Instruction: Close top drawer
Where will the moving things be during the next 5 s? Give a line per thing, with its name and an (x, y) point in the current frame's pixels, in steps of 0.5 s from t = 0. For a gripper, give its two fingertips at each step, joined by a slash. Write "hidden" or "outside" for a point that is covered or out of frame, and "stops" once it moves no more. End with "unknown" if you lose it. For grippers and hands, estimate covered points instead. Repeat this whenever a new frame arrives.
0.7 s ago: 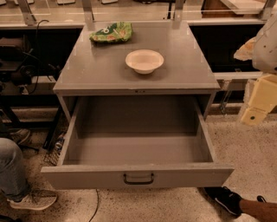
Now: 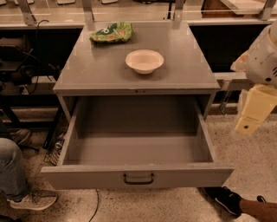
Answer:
grey drawer with black handle: (138, 142) (138, 142) (138, 142) (138, 142) (138, 142) (138, 142) (138, 142) (138, 140) (137, 137) (137, 133) (137, 127)
robot gripper with yellow fingers: (239, 137)/(233, 129) (224, 153)/(218, 145) (209, 170)/(204, 160) (203, 193)/(199, 182) (203, 205)/(198, 195) (195, 200)/(191, 192) (183, 196)/(179, 189) (176, 187)/(172, 181) (171, 179)/(167, 173) (167, 175)/(164, 169) (161, 164)/(157, 159)

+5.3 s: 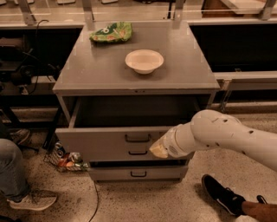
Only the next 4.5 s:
grey drawer with black handle: (137, 122) (137, 119) (137, 116) (136, 114) (136, 114) stops
robot gripper with yellow fingers: (153, 153)/(150, 148) (149, 140)/(146, 135) (145, 127)/(142, 122) (151, 123)/(147, 118) (154, 121)/(151, 116) (164, 126)/(161, 120) (171, 128)/(168, 123) (167, 126)/(164, 120) (161, 123)/(158, 118) (160, 123)/(156, 118)

